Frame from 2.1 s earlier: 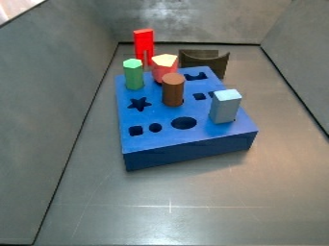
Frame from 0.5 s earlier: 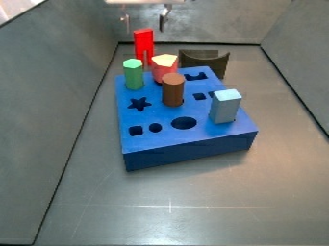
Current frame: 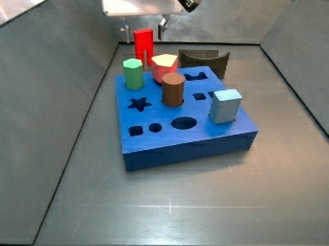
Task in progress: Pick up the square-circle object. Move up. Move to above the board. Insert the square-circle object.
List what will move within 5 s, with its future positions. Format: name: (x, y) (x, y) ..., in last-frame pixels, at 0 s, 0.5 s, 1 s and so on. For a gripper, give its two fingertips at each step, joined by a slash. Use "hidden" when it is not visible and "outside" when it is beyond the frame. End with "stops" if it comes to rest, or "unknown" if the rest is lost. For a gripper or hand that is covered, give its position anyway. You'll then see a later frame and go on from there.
red square-circle two-pronged block: (144, 46) (144, 46) (146, 45) (147, 43) (148, 31) (147, 14) (145, 0) hidden hidden hidden (160, 0)
gripper: (159, 40)/(131, 42) (152, 41)/(139, 42) (152, 41)/(140, 42) (155, 39)/(143, 40) (156, 23)/(142, 24) (155, 5)/(141, 6) outside outside outside outside outside

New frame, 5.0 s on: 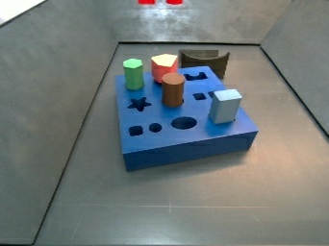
red square-circle two-pronged block: (160, 0) (147, 5) (130, 40) (125, 70) (132, 89) (141, 99) (148, 102) (150, 102) (149, 103) (146, 105) (144, 109)
light blue rectangular block: (225, 106) (225, 106) (225, 106) (225, 106) (225, 106) (226, 106) (228, 106) (229, 105) (227, 103) (224, 101) (222, 99)
gripper: outside outside (148, 30)/(118, 31) (137, 61)/(109, 64) (149, 80)/(123, 84) (153, 91)/(129, 94) (161, 93)/(137, 95) (163, 92)/(138, 95) (160, 96)/(136, 98) (157, 96)/(134, 100) (157, 99)/(135, 104)

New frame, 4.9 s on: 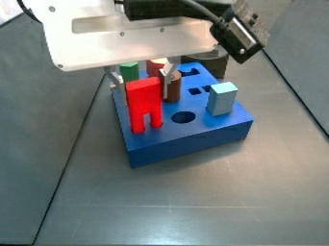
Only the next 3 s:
red square-circle two-pronged block: (144, 107) (144, 116) (151, 118) (151, 119) (151, 121) (148, 123) (147, 123)
gripper: (157, 97)/(134, 102) (157, 108)/(134, 112) (163, 109)/(141, 114) (163, 110)/(142, 115) (161, 112)/(140, 118) (158, 115)/(137, 121) (157, 115)/(137, 121)

